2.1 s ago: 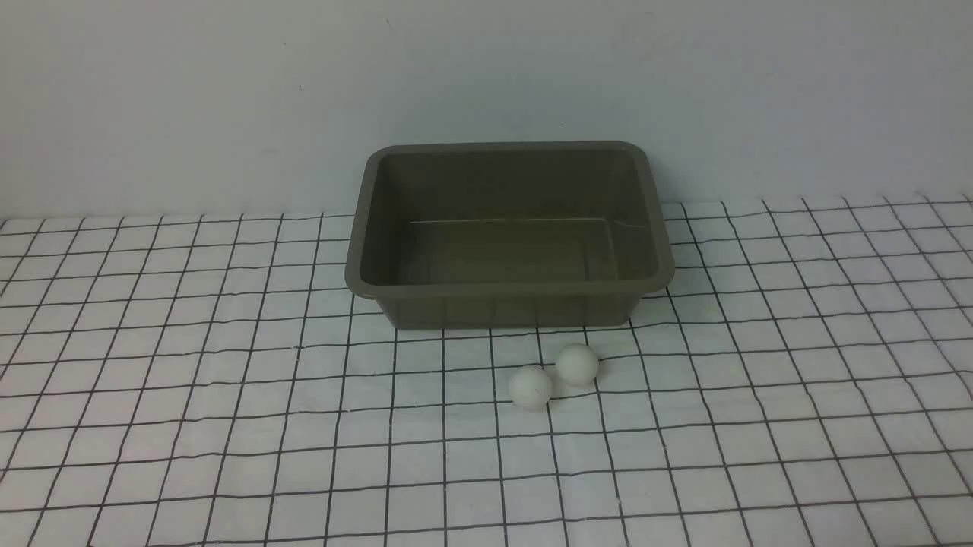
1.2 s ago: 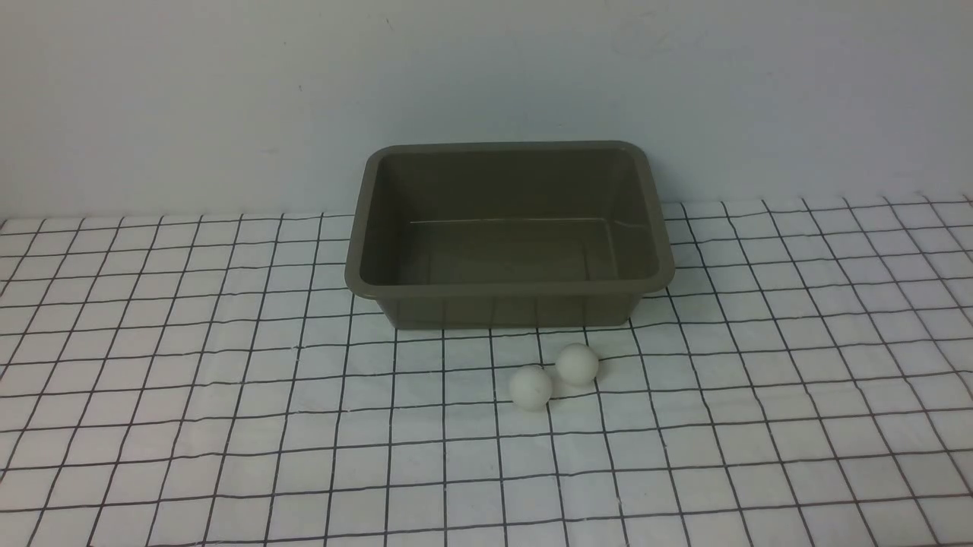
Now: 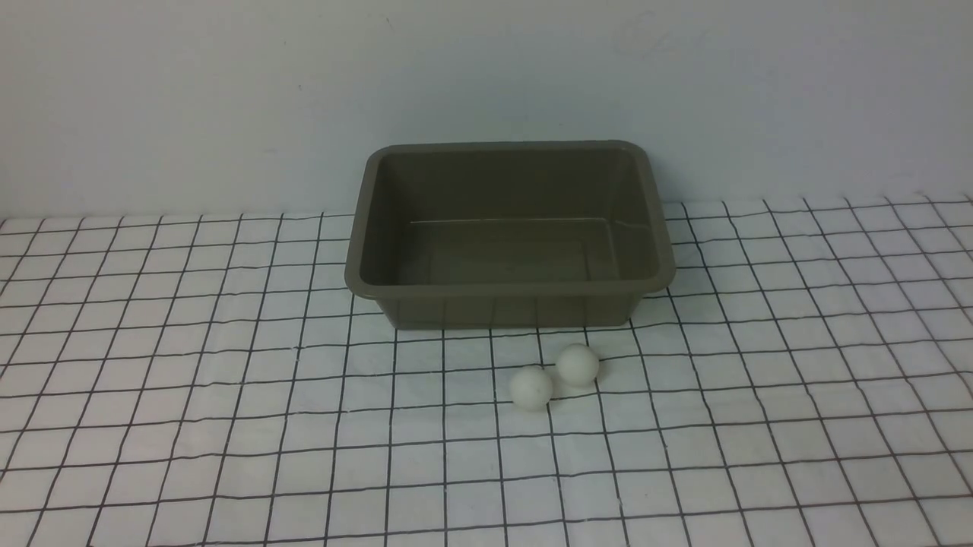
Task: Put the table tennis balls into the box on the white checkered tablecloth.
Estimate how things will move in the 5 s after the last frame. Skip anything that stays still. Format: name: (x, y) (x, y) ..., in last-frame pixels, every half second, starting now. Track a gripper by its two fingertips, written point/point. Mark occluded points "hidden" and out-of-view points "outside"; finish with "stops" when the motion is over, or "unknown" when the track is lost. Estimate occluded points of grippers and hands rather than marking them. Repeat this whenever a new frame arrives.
white table tennis ball: (531, 387) (531, 387) (531, 387) (531, 387) (531, 387) hidden hidden hidden hidden hidden (526, 267)
robot's right gripper: outside (950, 280)/(951, 280) (641, 361)/(641, 361) (546, 348)/(555, 340) (501, 393)/(542, 354) (507, 409)/(546, 368) (511, 414)/(540, 387) (438, 415)/(467, 384) (464, 198)/(496, 172) (474, 250)/(508, 217) (564, 187)/(616, 150)

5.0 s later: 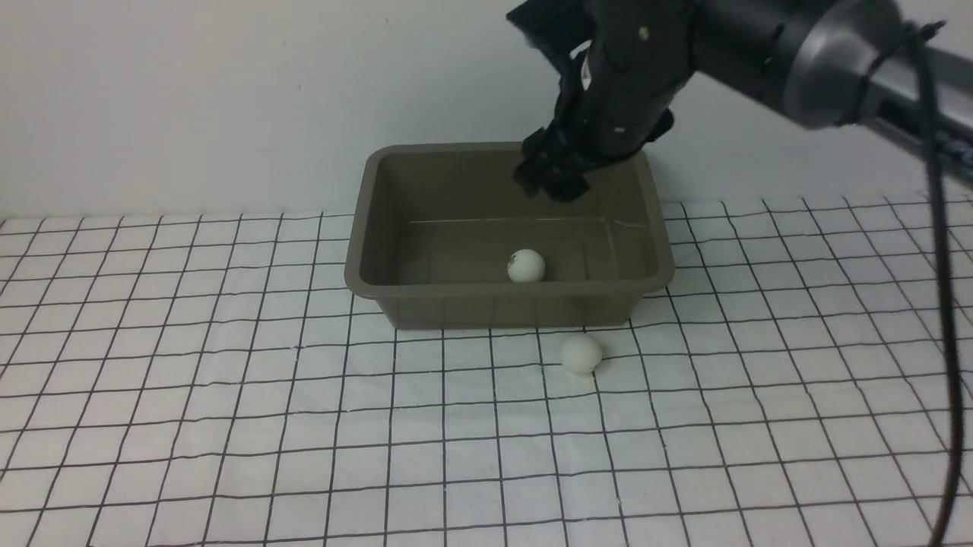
white table tennis ball: (526, 267) (541, 266) (543, 265) (545, 265) (546, 264) (546, 264) (545, 263) (543, 261) hidden (543, 261) (532, 253)
white table tennis ball: (582, 356) (582, 356) (582, 356) (582, 356) hidden hidden (582, 363) (578, 381) hidden hidden hidden
robot's right gripper: (564, 187)/(616, 150) (594, 336)/(649, 305) (565, 364)/(619, 342) (565, 351)/(618, 331) (554, 349)/(604, 331) (566, 355)/(604, 341) (575, 362)/(612, 349) (554, 405)/(591, 384) (524, 250)/(566, 228) (566, 196)/(603, 177) (546, 230)/(579, 210)

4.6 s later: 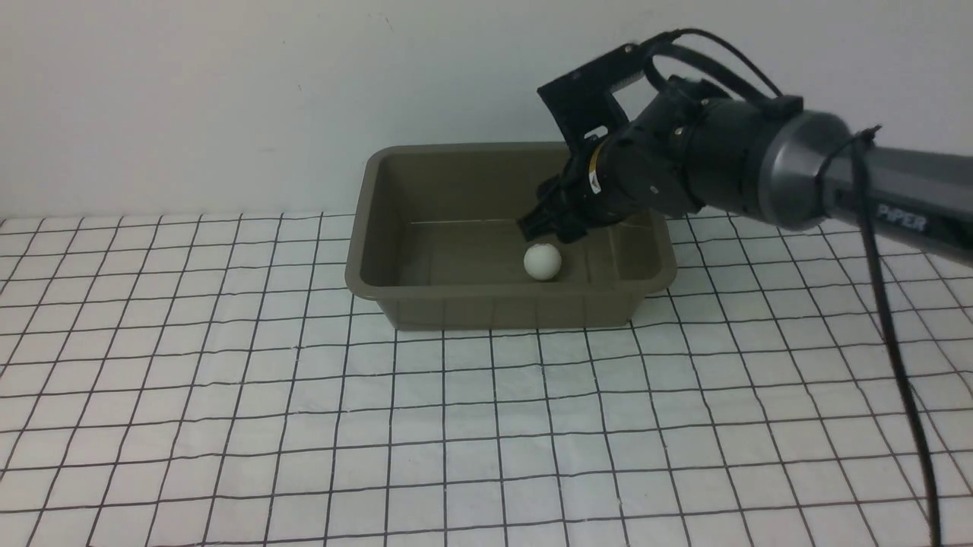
white table tennis ball: (543, 261) (528, 250) (513, 239) (496, 236) (490, 248) (493, 257) hidden hidden hidden hidden (506, 293)
robot's right gripper: (558, 215)/(593, 195) (543, 231)/(576, 211) (553, 239)/(594, 213) (725, 88)/(726, 88) (852, 352)/(852, 352) (834, 412)/(834, 412) outside outside outside outside outside

